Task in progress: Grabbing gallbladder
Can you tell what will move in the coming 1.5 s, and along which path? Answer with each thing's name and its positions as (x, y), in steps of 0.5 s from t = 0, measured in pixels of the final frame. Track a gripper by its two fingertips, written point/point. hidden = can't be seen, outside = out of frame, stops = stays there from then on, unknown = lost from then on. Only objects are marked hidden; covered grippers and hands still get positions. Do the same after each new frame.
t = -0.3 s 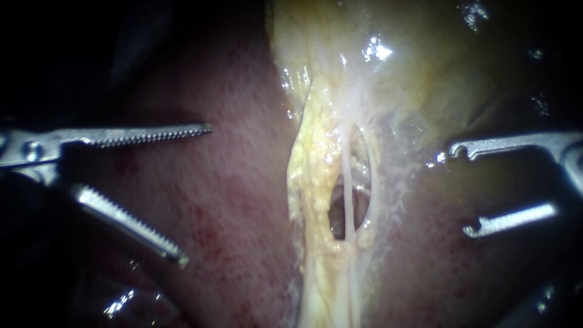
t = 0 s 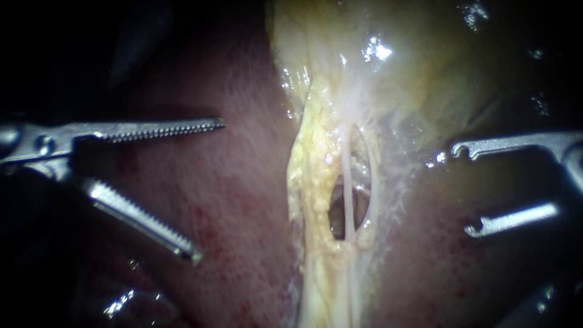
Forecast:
left gripper: (223, 122)/(199, 258) (287, 107)/(277, 228) (306, 121)/(302, 213) (324, 145)/(320, 170)

